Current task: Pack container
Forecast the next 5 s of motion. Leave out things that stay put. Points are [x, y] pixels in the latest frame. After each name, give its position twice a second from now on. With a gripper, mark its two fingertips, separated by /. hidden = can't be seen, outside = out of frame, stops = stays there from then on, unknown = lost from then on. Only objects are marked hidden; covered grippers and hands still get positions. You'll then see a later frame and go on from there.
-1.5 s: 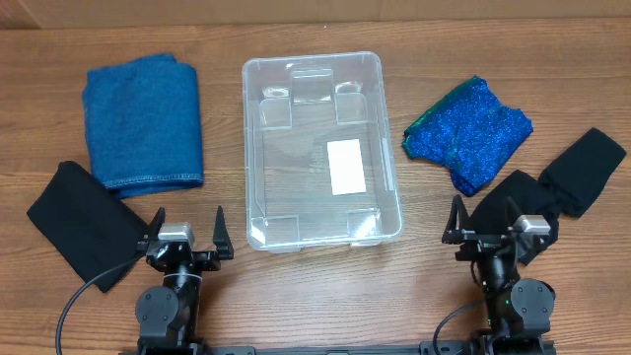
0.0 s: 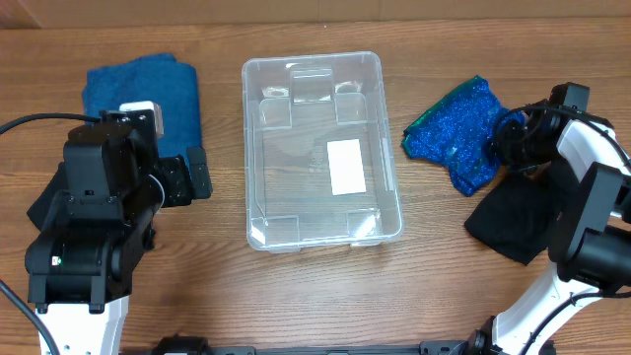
blue sequined cloth: [466, 134] [388, 106] [328, 121] [317, 143] stops
small black cloth: [513, 217] [513, 217] [513, 217] [513, 217] [513, 217] [498, 195] [429, 118] [301, 111] [293, 126] stops
narrow folded black cloth: [583, 172] [583, 172] [583, 172] [583, 172] [583, 172] [583, 172] [583, 172] [583, 172] [583, 172] [582, 172] [557, 171]
robot's right gripper: [487, 148]/[497, 156] [466, 48]/[468, 48] [305, 109]/[306, 108] [467, 52]/[531, 67] [534, 198]/[560, 240] [518, 217]/[519, 219] [428, 74]/[430, 74] [303, 102]/[306, 101] [305, 119]/[346, 121] [582, 95]/[624, 136] [569, 171]/[594, 210]

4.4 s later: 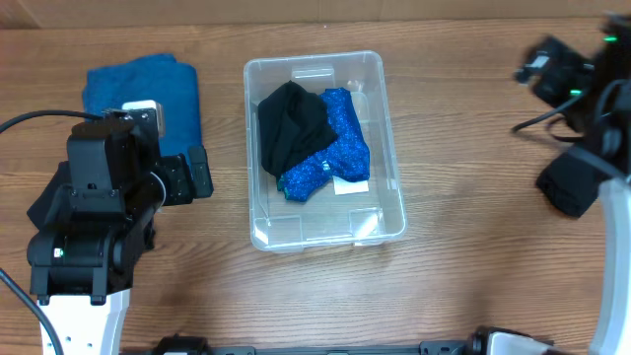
narrow folded black cloth: [583, 172] [580, 172] [469, 168] [357, 164] [333, 176] [330, 193] [328, 203] stops
large folded black cloth: [90, 226] [90, 226] [90, 226] [90, 226] [90, 226] [90, 226] [90, 226] [98, 213] [157, 179] [326, 153] [328, 191]
robot's left gripper: [141, 161]/[203, 152] [141, 161]/[203, 153] [141, 161]/[203, 153] [141, 161]/[203, 153] [142, 164]/[203, 156] [65, 210]/[115, 170] [16, 289]/[33, 231] [75, 268]/[94, 228] [127, 156]/[129, 155] [302, 168]/[303, 170] [308, 161]/[324, 204]
robot's right gripper: [530, 58]/[583, 90] [580, 168]/[606, 207] [563, 172]/[563, 173] [397, 129]/[398, 128] [353, 208]/[353, 201] [457, 103]/[513, 95] [458, 105]/[510, 105] stops

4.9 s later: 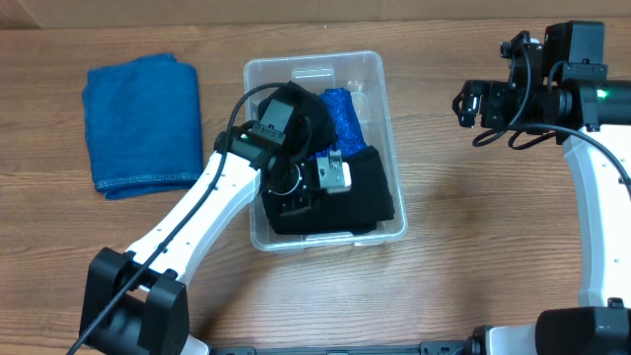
folded blue jeans: [144, 126] [144, 126] [144, 126] [153, 124] [212, 102] [261, 99] [293, 125] [320, 147] stops
robot's left gripper: [318, 192]/[320, 204] [140, 77]/[201, 80] [46, 141]/[78, 113] [111, 123]/[128, 110] [108, 53]/[112, 52] [316, 57]/[322, 55] [324, 107]/[331, 105] [266, 75]/[270, 75] [280, 139]/[280, 139] [124, 84]/[185, 69] [91, 184]/[163, 170]
robot's right gripper: [457, 108]/[508, 108] [457, 108]/[508, 108] [456, 112]/[508, 112] [456, 118]/[507, 118] [456, 120]/[507, 121] [455, 123]/[507, 124] [455, 124]/[507, 125] [455, 124]/[507, 125] [455, 124]/[507, 125] [408, 79]/[459, 63] [463, 158]/[526, 152]

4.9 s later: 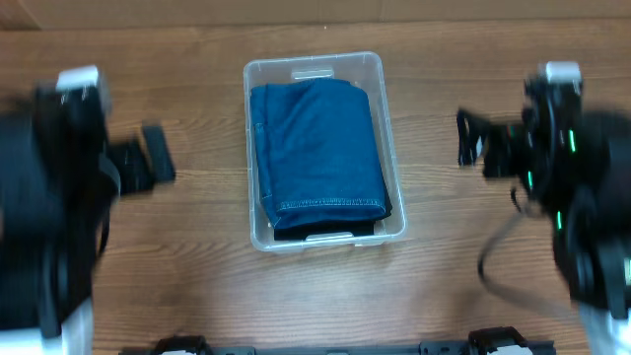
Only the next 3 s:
robot's left gripper: [89, 139]/[161, 124] [123, 265]/[187, 254] [123, 265]/[187, 254] [123, 265]/[187, 254] [129, 252]/[189, 239] [168, 209]/[220, 208] [168, 209]/[220, 208]
robot's right gripper: [461, 115]/[526, 109] [458, 225]/[516, 220] [457, 213]/[514, 208] [448, 205]/[500, 202] stops

